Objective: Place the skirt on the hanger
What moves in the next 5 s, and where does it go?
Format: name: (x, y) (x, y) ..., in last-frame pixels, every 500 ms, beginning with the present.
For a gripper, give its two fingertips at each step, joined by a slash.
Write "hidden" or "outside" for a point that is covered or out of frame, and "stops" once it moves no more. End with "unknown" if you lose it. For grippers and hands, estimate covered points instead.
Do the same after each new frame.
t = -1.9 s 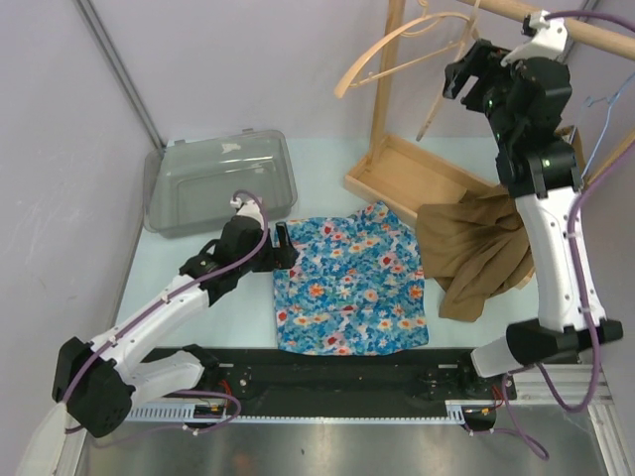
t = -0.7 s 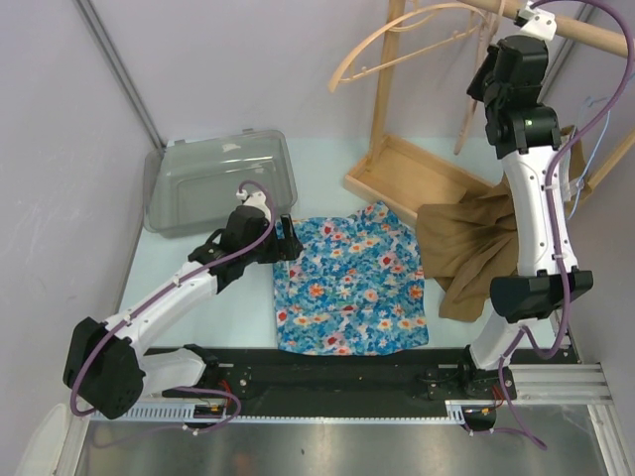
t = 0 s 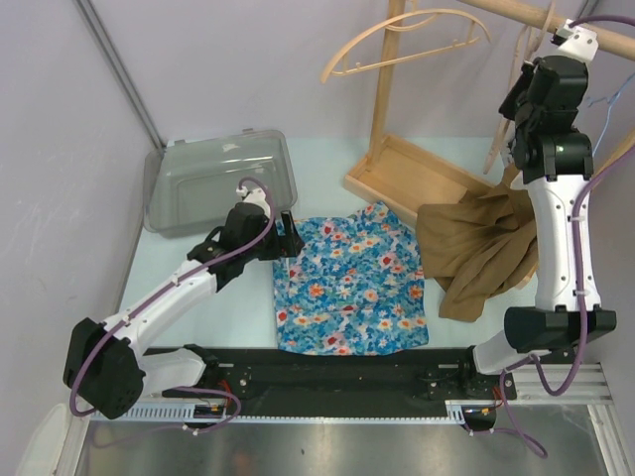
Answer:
beige hanger with thick hook: (518, 91) (518, 99) (420, 197) (364, 249) (315, 294) (291, 318) (285, 330) (283, 340) (281, 320) (293, 297) (307, 286)
robot's left gripper: (273, 245)/(302, 242) (277, 242)/(306, 240) (282, 242)/(310, 241) (262, 267)/(290, 264) (256, 303)/(276, 298) (263, 315)/(282, 307) (272, 335)/(292, 328) (282, 339)/(290, 337) (286, 333)/(286, 333) (284, 330)/(284, 330) (287, 343)/(297, 344)
robot's right gripper: (520, 91)/(520, 91) (525, 91)/(525, 91) (446, 193)/(446, 193) (367, 274)/(367, 274) (323, 309)/(323, 309) (308, 318)/(308, 318) (299, 326)/(299, 326) (312, 339)/(312, 339) (300, 322)/(300, 322) (312, 305)/(312, 305) (327, 283)/(327, 283)

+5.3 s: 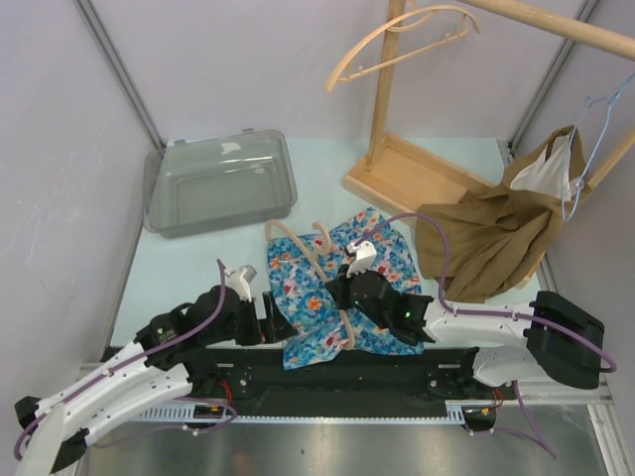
blue floral skirt: (344, 290) (344, 290) (345, 290) (346, 290) (346, 290) (340, 290) (334, 291) (329, 293) (325, 295) (330, 288) (336, 284)
beige hanger with thick hook: (313, 282) (313, 282) (313, 283) (313, 284) (315, 284) (317, 283) (322, 283) (328, 285) (334, 288) (337, 279) (339, 267)
robot's left gripper: (270, 333)/(296, 331) (260, 311)/(288, 298) (267, 292)/(291, 279) (272, 279)/(285, 273) (281, 279)/(281, 279) (271, 271)/(271, 271) (257, 285)/(257, 285) (251, 287)/(251, 287) (250, 288)/(250, 288) (238, 282)/(265, 270) (245, 238)/(274, 236)
robot's right gripper: (328, 283)/(328, 283) (327, 287)/(327, 287) (327, 287)/(327, 287) (328, 288)/(328, 288) (329, 288)/(329, 288) (332, 285)/(332, 285) (333, 284)/(333, 284) (343, 288)/(343, 288) (346, 295)/(346, 295) (350, 292)/(350, 292) (354, 266)/(354, 266)

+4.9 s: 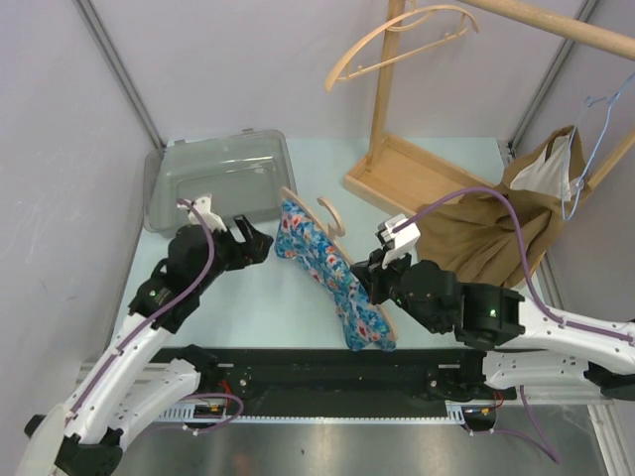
blue floral skirt: (334, 277) (344, 320) (340, 333) (331, 340) (314, 344) (296, 322) (291, 341) (292, 353) stops
beige hanger with thick hook: (338, 262) (341, 297) (343, 308) (328, 311) (314, 305) (297, 293) (294, 302) (295, 315) stops
robot's left gripper: (242, 243)/(270, 238) (271, 241)/(282, 278) (291, 273)/(292, 309) (305, 282)/(303, 315) (302, 299)/(302, 299) (290, 292)/(290, 292) (285, 305)/(285, 305) (282, 320)/(282, 321) (284, 319)/(284, 319) (283, 319)/(283, 320) (282, 314)/(282, 316)
robot's right gripper: (353, 265)/(353, 265) (357, 293)/(357, 293) (354, 304)/(354, 304) (339, 306)/(339, 306) (333, 295)/(335, 293) (350, 315)/(359, 284) (342, 303)/(355, 257) (332, 304)/(340, 261) (341, 309)/(345, 265) (333, 320)/(335, 285) (327, 310)/(327, 310)

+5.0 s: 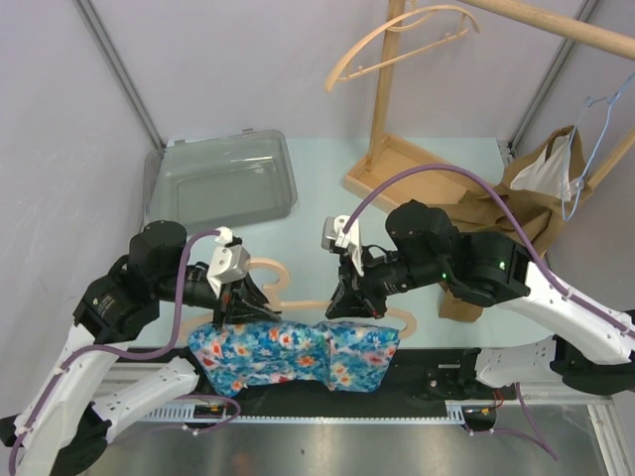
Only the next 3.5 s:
blue floral skirt: (293, 356) (325, 328) (379, 255) (459, 173) (486, 137) (487, 136) (485, 147) (490, 151)
beige hanger with thick hook: (295, 313) (324, 290) (399, 221) (486, 140) (514, 104) (513, 100) (509, 104) (510, 105)
robot's left gripper: (282, 316)/(282, 316) (250, 237)/(273, 274) (214, 216)/(251, 233) (219, 217)/(255, 230) (235, 229)/(266, 248) (235, 237)/(266, 252) (229, 244)/(263, 249) (224, 253)/(259, 253)
robot's right gripper: (327, 310)/(327, 309) (349, 297)/(349, 296) (417, 227)/(417, 227) (493, 149)/(494, 149) (520, 110)/(520, 110) (505, 98)/(505, 99) (475, 96)/(521, 109) (416, 195)/(460, 196)

